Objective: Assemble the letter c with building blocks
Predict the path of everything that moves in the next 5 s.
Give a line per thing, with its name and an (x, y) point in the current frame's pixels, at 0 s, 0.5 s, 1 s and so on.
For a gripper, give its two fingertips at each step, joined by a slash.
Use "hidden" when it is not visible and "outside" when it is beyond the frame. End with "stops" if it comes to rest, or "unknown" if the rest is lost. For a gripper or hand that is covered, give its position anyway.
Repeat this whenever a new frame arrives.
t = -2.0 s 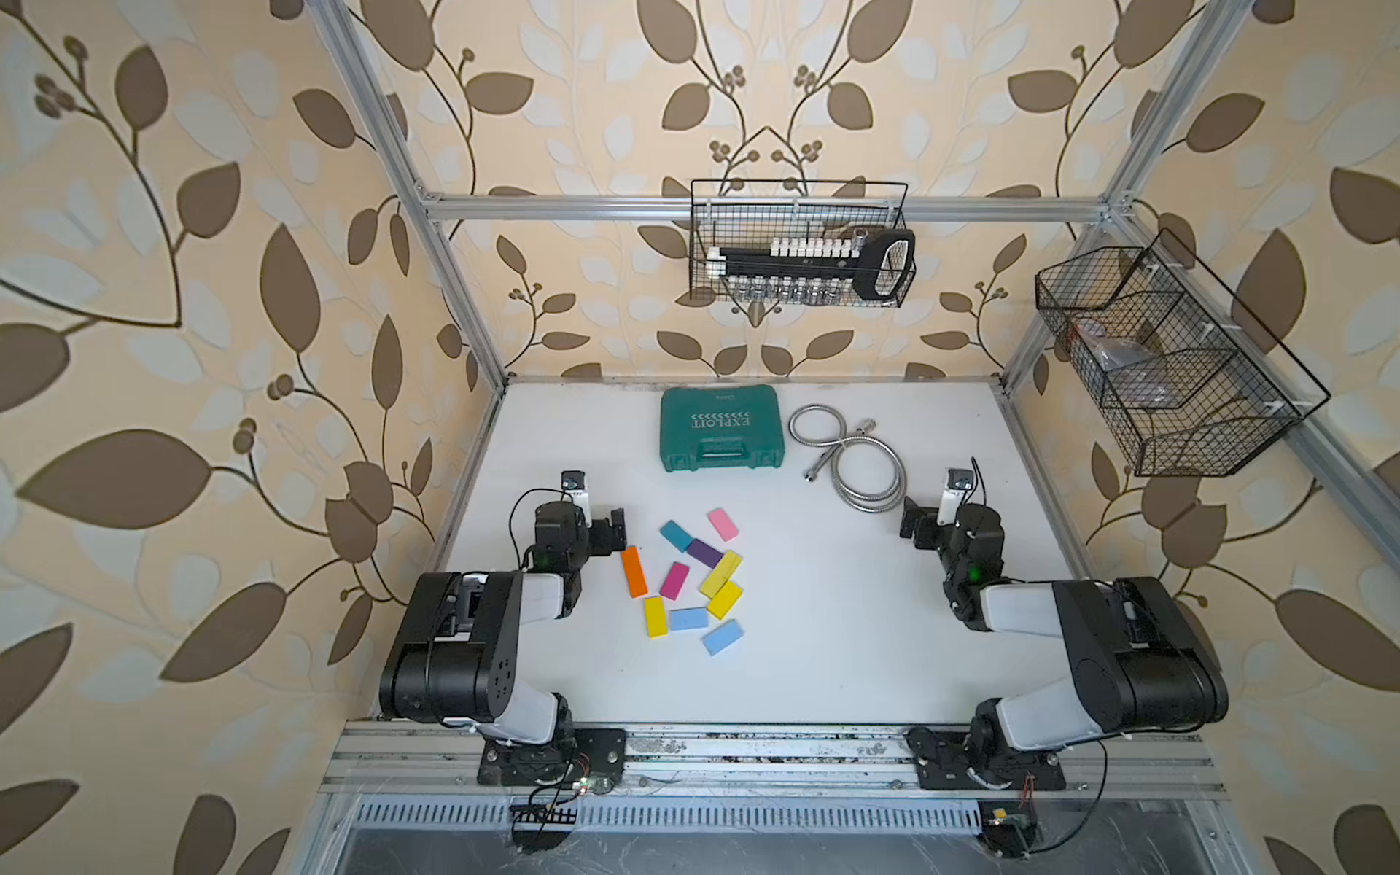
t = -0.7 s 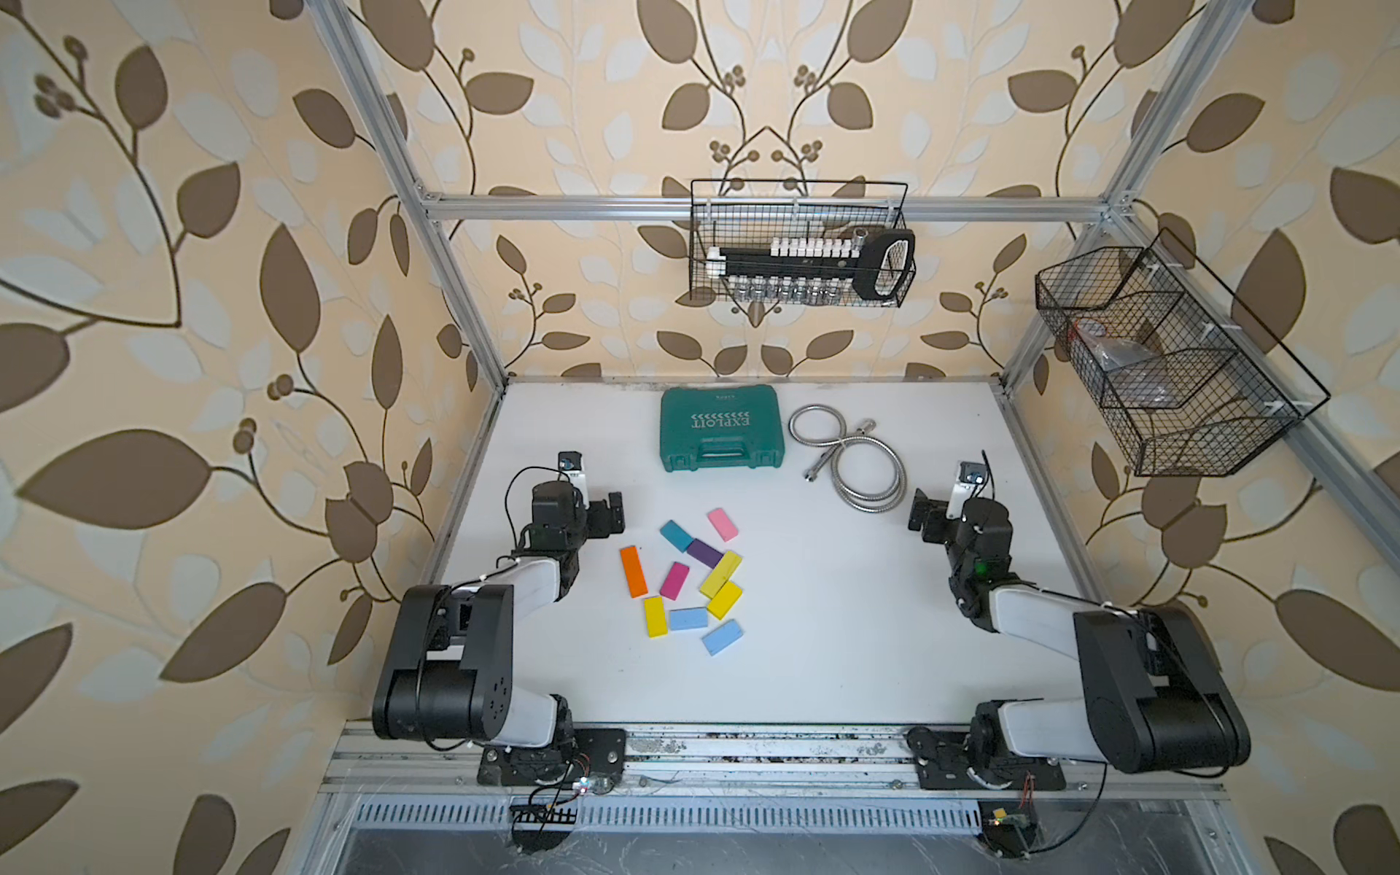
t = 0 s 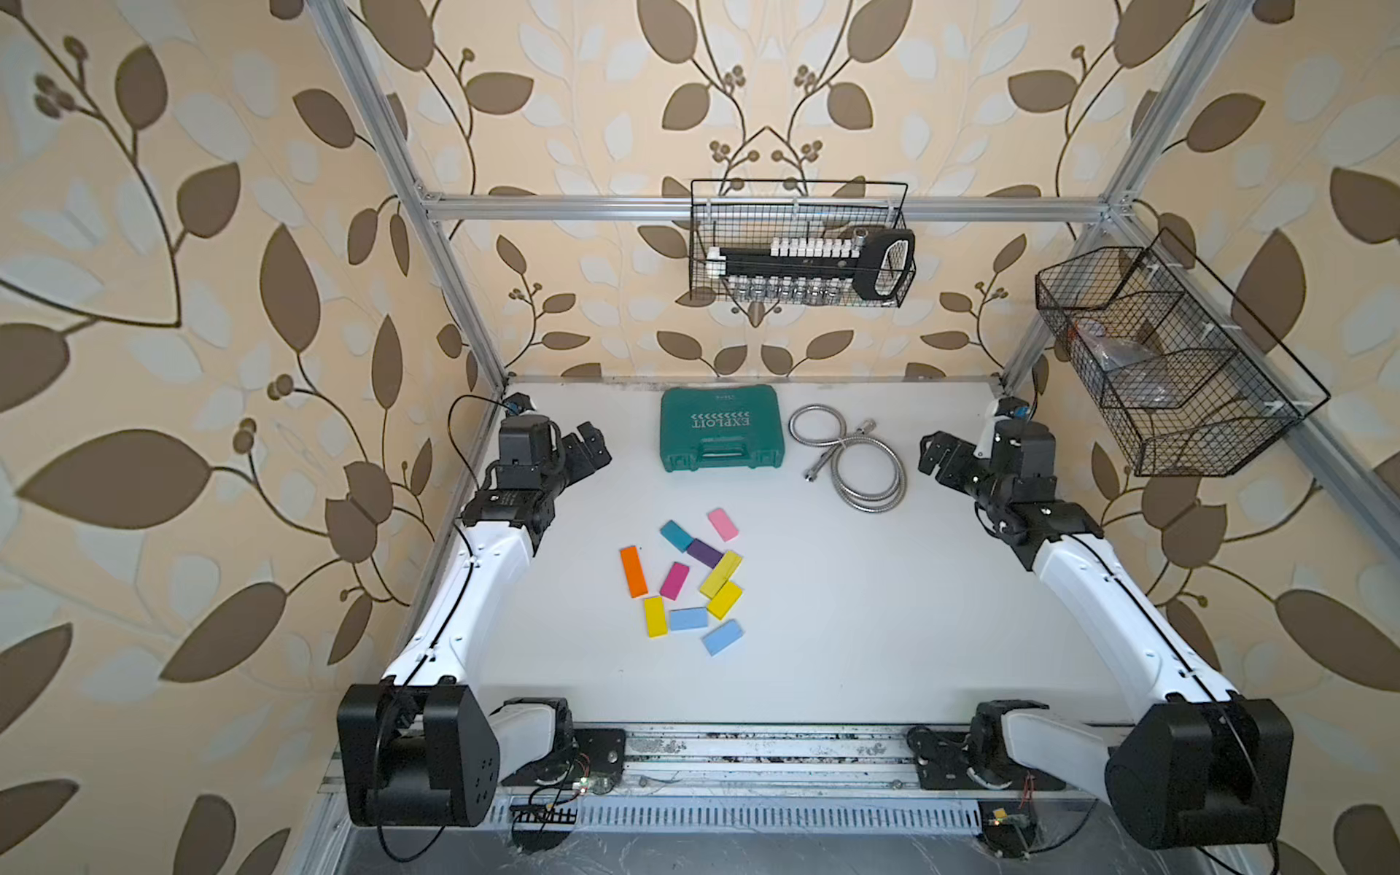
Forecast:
pink block: (722, 523) (722, 523) (722, 523) (722, 523) (727, 522) (752, 516) (781, 520) (812, 553) stops
robot's left gripper: (551, 461)/(600, 435) (574, 505)/(619, 470) (581, 521)/(625, 485) (586, 524)/(629, 488) (587, 525)/(630, 489) (587, 525)/(630, 489) (591, 526)/(632, 488) stops
robot's right gripper: (922, 441)/(972, 462) (819, 485)/(860, 489) (748, 519)/(783, 514) (713, 522)/(745, 511) (710, 531)/(739, 517) (720, 529)/(727, 526) (790, 510)/(800, 512) (806, 547)/(812, 556) (786, 531)/(812, 569) (784, 533)/(832, 525) (788, 555)/(829, 540)

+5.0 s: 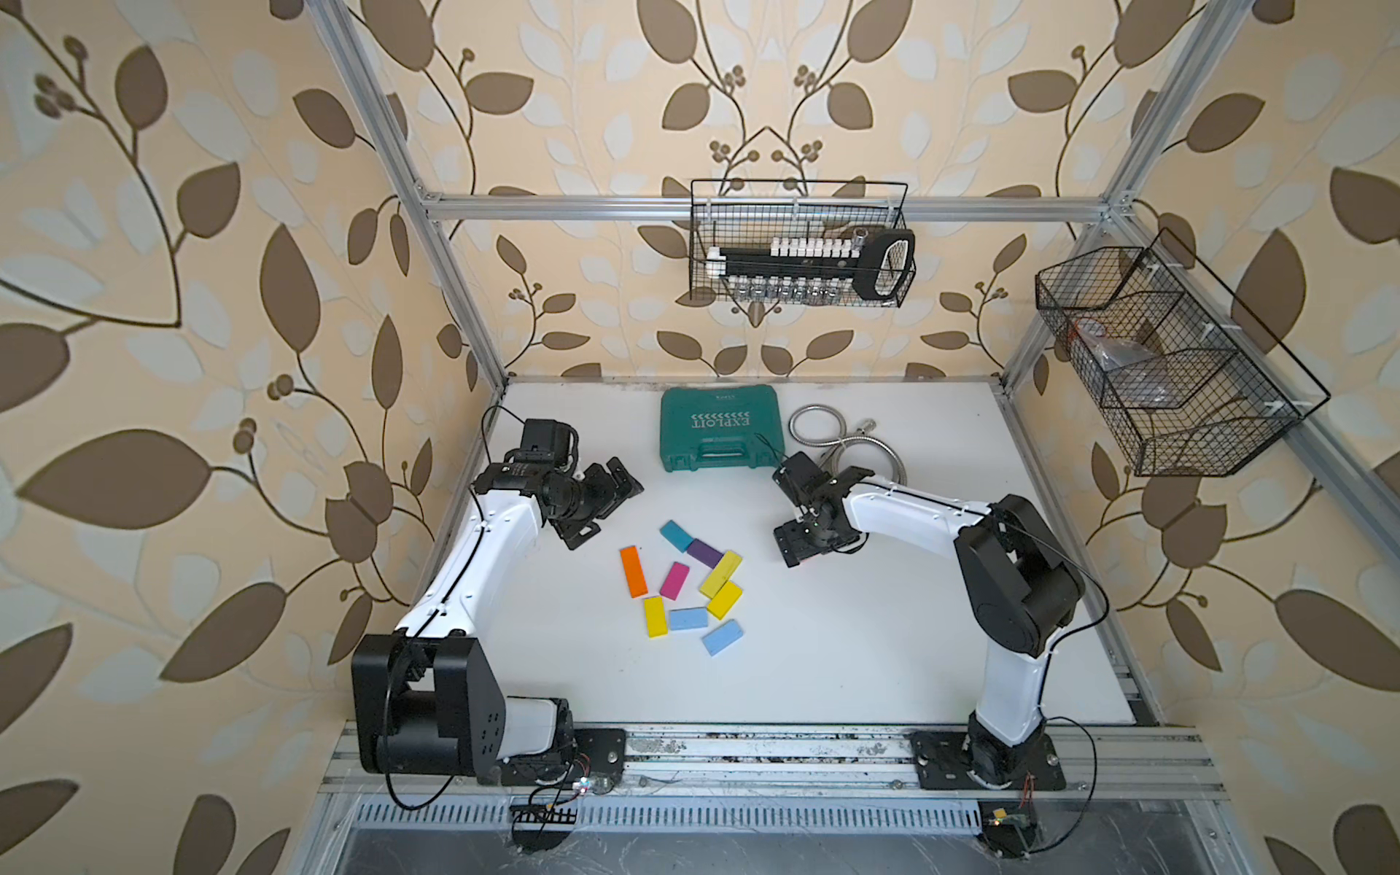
robot's right gripper: (788, 555)/(829, 540) (787, 554)/(824, 542) (789, 555)/(815, 549) (778, 525)/(806, 527) (781, 538)/(809, 540) (777, 542)/(816, 545) (766, 534)/(808, 535) (726, 593)/(762, 569) (717, 637)/(759, 614) (711, 649)/(754, 626) (708, 650)/(748, 630)

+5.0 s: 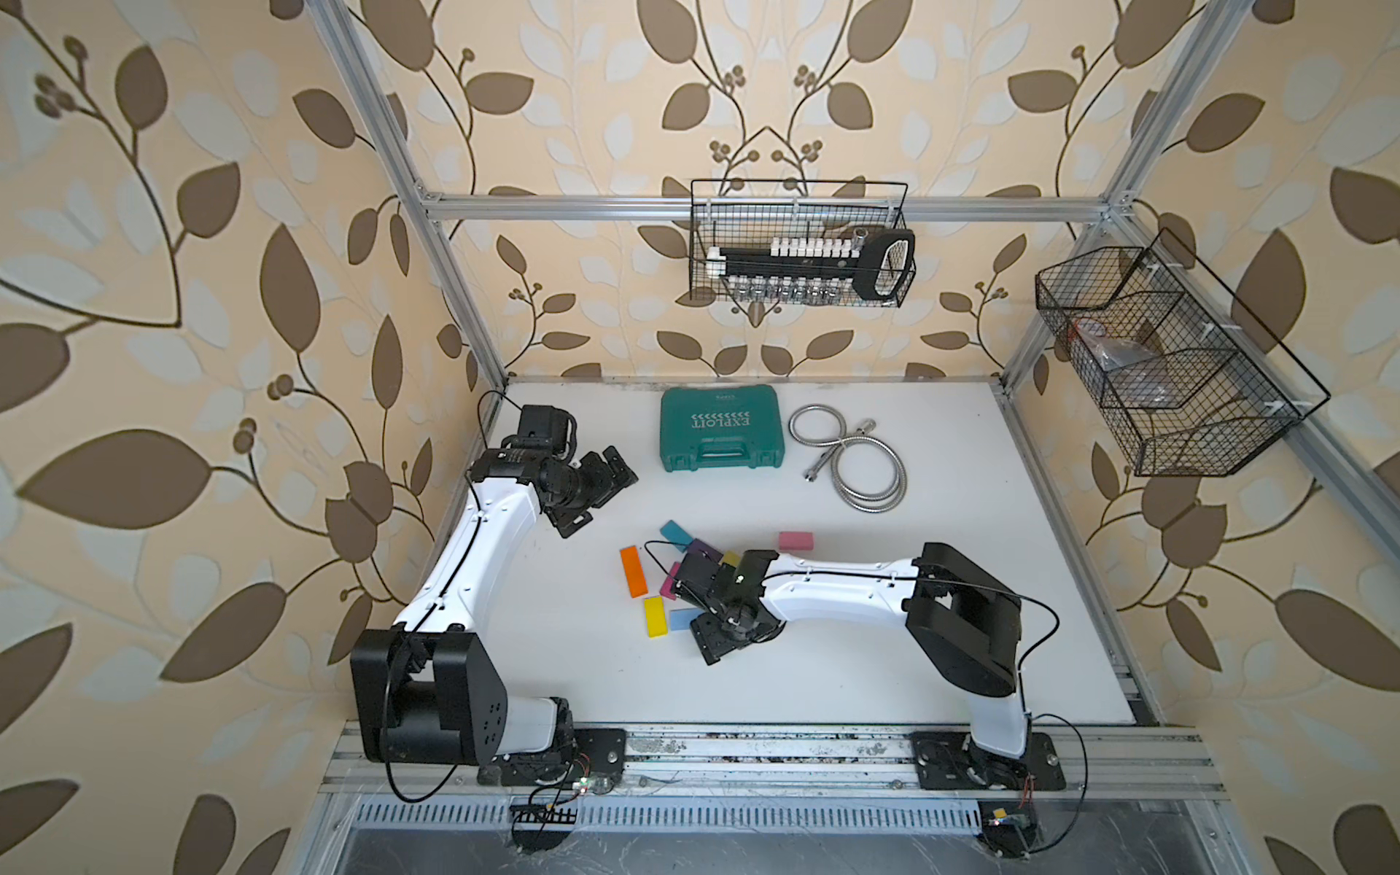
robot's right gripper: (708, 650)/(748, 630) (738, 609)/(767, 600) (839, 536)/(867, 543) (832, 532)/(860, 537) (832, 534)/(859, 539) (822, 540)/(858, 546) (823, 529)/(864, 537) (823, 528)/(862, 540) (818, 528)/(855, 541) stops

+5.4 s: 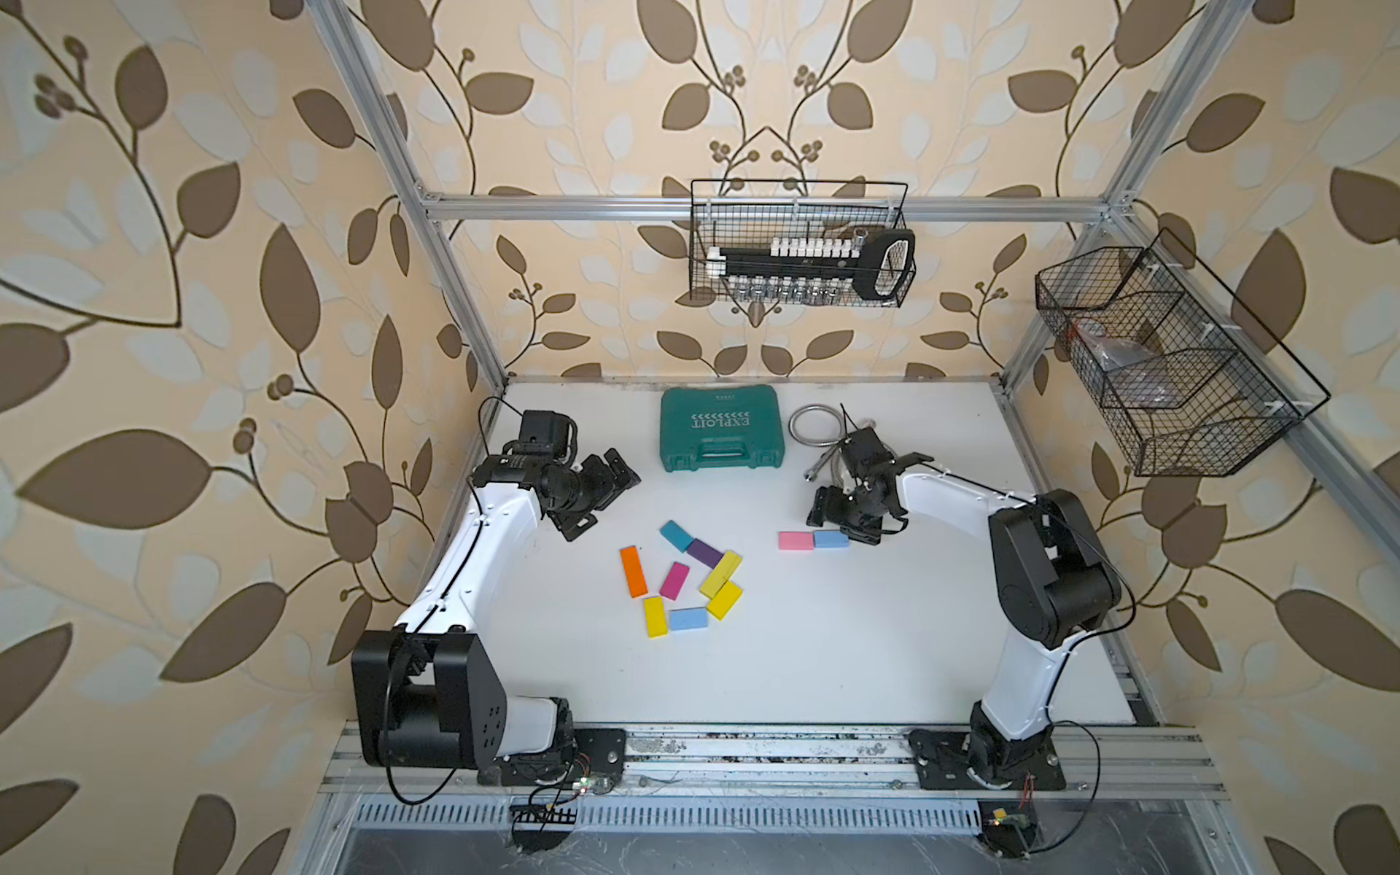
robot's right gripper: (810, 522)/(846, 536) (808, 521)/(844, 535) (808, 521)/(844, 535) (811, 496)/(848, 508) (795, 501)/(832, 509) (789, 508)/(825, 516) (790, 515)/(827, 523) stops

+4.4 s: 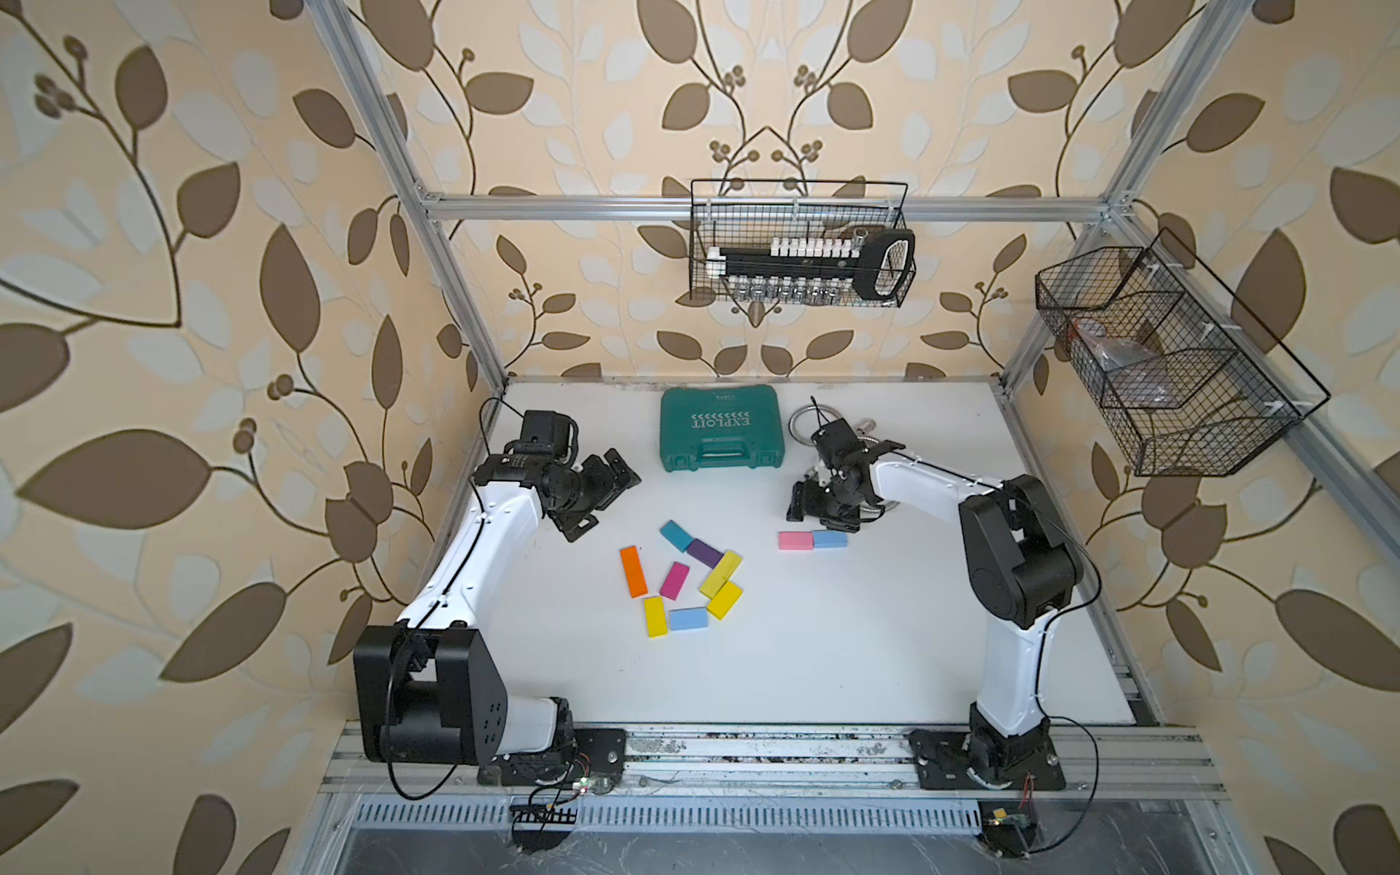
robot's right gripper: (789, 518)/(825, 527) (789, 519)/(826, 528) (789, 519)/(825, 528) (782, 518)/(818, 527) (776, 521)/(812, 530) (777, 518)/(813, 527) (766, 523)/(804, 526) (719, 571)/(760, 565) (702, 583)/(743, 582) (707, 576)/(741, 577) (716, 572)/(728, 573)

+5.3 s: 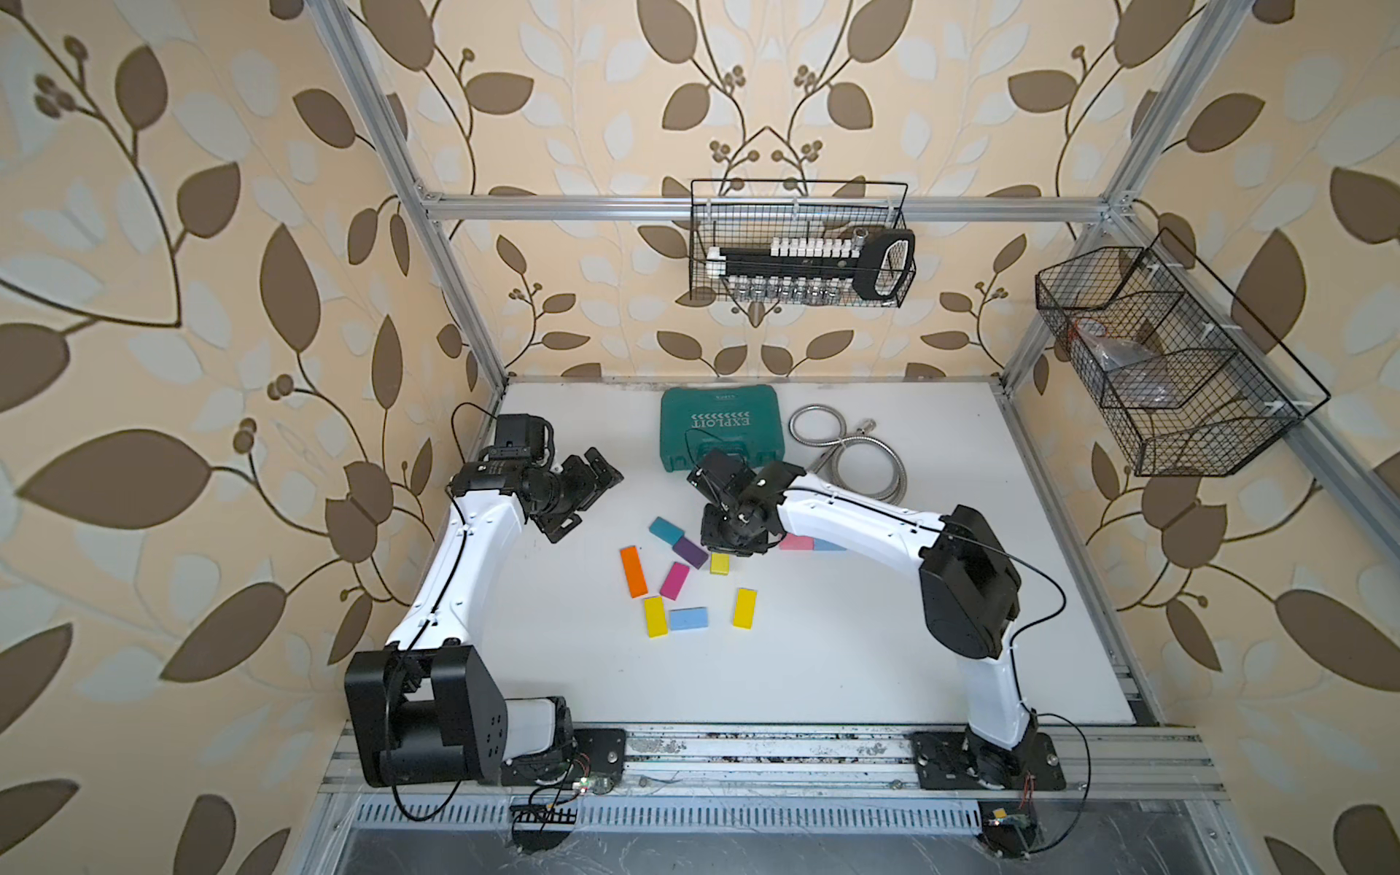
long yellow block: (720, 553) (781, 582) (792, 591) (792, 591) (792, 591) (794, 590) (792, 584) (790, 582) (790, 582) hidden hidden
robot's right gripper: (713, 544)/(726, 546) (773, 575)/(786, 576) (785, 584)/(798, 585) (782, 590)/(820, 592) (782, 598)/(817, 600) (786, 594)/(805, 596) (785, 589)/(801, 590) (782, 586)/(798, 588) (774, 584)/(805, 587) (759, 594)/(798, 595) (757, 623)/(797, 623)

